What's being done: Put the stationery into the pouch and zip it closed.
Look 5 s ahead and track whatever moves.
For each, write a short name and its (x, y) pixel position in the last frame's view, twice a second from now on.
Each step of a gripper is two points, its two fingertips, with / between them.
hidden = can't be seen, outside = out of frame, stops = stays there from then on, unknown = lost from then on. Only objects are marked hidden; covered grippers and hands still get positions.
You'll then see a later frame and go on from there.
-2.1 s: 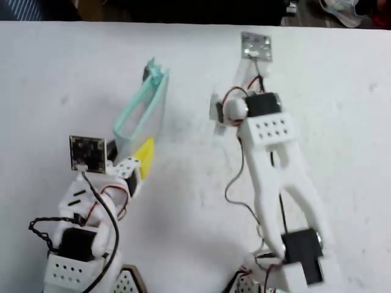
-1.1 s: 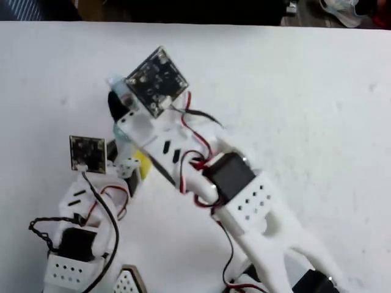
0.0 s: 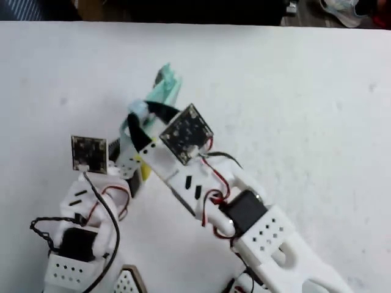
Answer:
clear pouch with teal zipper: (150, 114) (147, 113) (145, 113) (143, 114) (148, 110) (159, 106) (181, 103) (184, 107) (189, 136) (195, 152) (189, 162)
left gripper: (140, 134)/(153, 137) (139, 134)/(153, 137) (138, 133)/(152, 136) (138, 133)/(152, 136) (137, 138)/(160, 143) (130, 143)/(163, 150) (103, 141)/(140, 145) (83, 142)/(123, 142) (104, 147)/(146, 161) (99, 140)/(140, 150) (113, 142)/(150, 161)
right gripper: (131, 113)/(145, 101) (139, 106)/(162, 86) (142, 105)/(164, 89) (145, 104)/(166, 92) (151, 99)/(164, 92) (159, 90)/(165, 87) (172, 75)/(177, 71) (174, 74)/(179, 69) (178, 104)/(183, 98) (180, 136)/(184, 130) (174, 153)/(177, 147)

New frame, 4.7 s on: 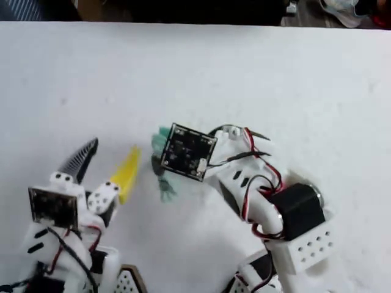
clear pouch with teal zipper: (197, 159) (185, 164) (185, 164) (185, 164) (185, 167) (185, 166) (194, 174) (194, 184) (195, 184) (193, 170) (174, 139)
left gripper: (97, 137)/(138, 146) (124, 145)/(158, 172) (130, 147)/(163, 173) (148, 155)/(171, 174) (163, 180)/(192, 205) (136, 181)/(169, 213) (114, 162)/(149, 189) (145, 167)/(174, 203) (168, 173)/(184, 209) (173, 174)/(177, 199) (155, 156)/(166, 165)
right gripper: (181, 148)/(184, 143) (169, 156)/(172, 150) (169, 156)/(172, 150) (168, 156)/(171, 151) (167, 157)/(170, 151) (169, 158)/(172, 153) (197, 171)/(199, 164) (198, 182)/(197, 172) (198, 192)/(194, 178) (196, 186)/(194, 165) (187, 157)/(208, 107)

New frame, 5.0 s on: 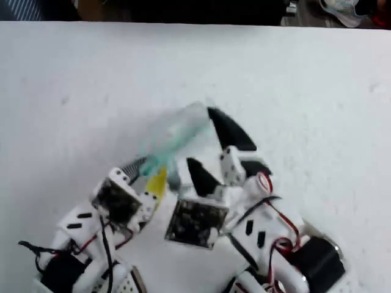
clear pouch with teal zipper: (174, 139) (172, 133) (172, 133) (170, 132) (169, 131) (169, 130) (169, 130) (164, 133) (164, 137) stops
left gripper: (155, 156)/(166, 165) (154, 150)/(162, 153) (154, 150)/(162, 153) (153, 149)/(161, 152) (152, 147)/(165, 156) (151, 145)/(170, 160) (153, 145)/(165, 153) (150, 149)/(159, 153) (150, 152)/(158, 156) stops
right gripper: (187, 157)/(208, 107) (181, 143)/(211, 96) (170, 160)/(186, 136) (162, 153)/(177, 128) (163, 150)/(175, 132) (164, 148)/(173, 136) (160, 146)/(168, 137) (156, 127)/(164, 120) (173, 96)/(181, 91) (192, 115)/(210, 94) (180, 144)/(207, 110)

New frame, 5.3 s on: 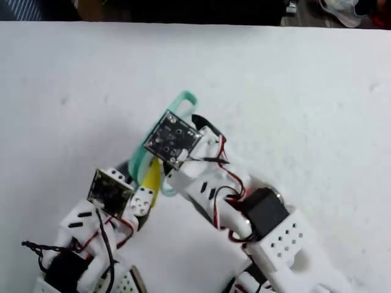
clear pouch with teal zipper: (162, 138) (156, 135) (161, 134) (166, 135) (171, 136) (175, 137) (179, 136) stops
left gripper: (149, 152)/(158, 156) (144, 150)/(153, 154) (145, 148)/(167, 160) (149, 149)/(170, 159) (153, 150)/(169, 156) (157, 151)/(168, 154) stops
right gripper: (162, 151)/(192, 115) (156, 142)/(172, 127) (163, 144)/(175, 131) (177, 127)/(188, 115) (192, 104)/(200, 95) (207, 83)/(214, 77) (225, 70)/(232, 66) (242, 77)/(253, 73) (257, 97)/(276, 93) (272, 118)/(299, 112) (258, 124)/(287, 117)

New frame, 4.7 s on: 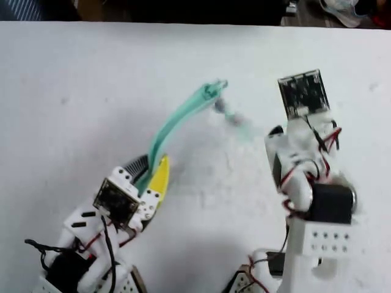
clear pouch with teal zipper: (179, 134) (177, 134) (176, 134) (174, 134) (181, 136) (195, 136) (216, 141) (212, 153) (192, 156) (193, 156) (193, 159)
small pale blue eraser: hidden hidden hidden hidden hidden hidden hidden (201, 138) (179, 136) stops
left gripper: (157, 153)/(167, 155) (157, 153)/(168, 155) (158, 153)/(168, 155) (158, 153)/(168, 156) (158, 160)/(185, 176) (134, 158)/(165, 171) (118, 141)/(149, 148) (124, 134)/(154, 140) (123, 132)/(153, 139) (117, 129)/(146, 135) (117, 130)/(140, 133)
right gripper: (278, 126)/(309, 120) (244, 122)/(272, 115) (210, 118)/(236, 111) (177, 115)/(199, 106) (183, 105)/(190, 102) (211, 95)/(218, 94) (258, 98)/(265, 97) (261, 119)/(267, 119) (240, 130)/(246, 130) (243, 131)/(249, 131) (246, 130)/(254, 131)

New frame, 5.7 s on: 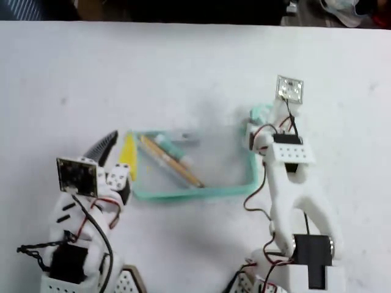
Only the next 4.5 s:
left gripper: (117, 130)/(131, 131) (96, 127)/(105, 129) (77, 128)/(81, 130) (67, 146)/(71, 148) (74, 153)/(78, 155) (95, 155)/(99, 157) (103, 164)/(107, 166) (104, 177)/(108, 179) stops
right gripper: (252, 130)/(261, 130) (259, 127)/(279, 126) (266, 129)/(295, 127) (274, 152)/(309, 146) (273, 160)/(309, 152) (256, 153)/(286, 147) (246, 159)/(274, 156) (242, 191)/(266, 188) (241, 203)/(252, 199) (247, 201)/(254, 200)

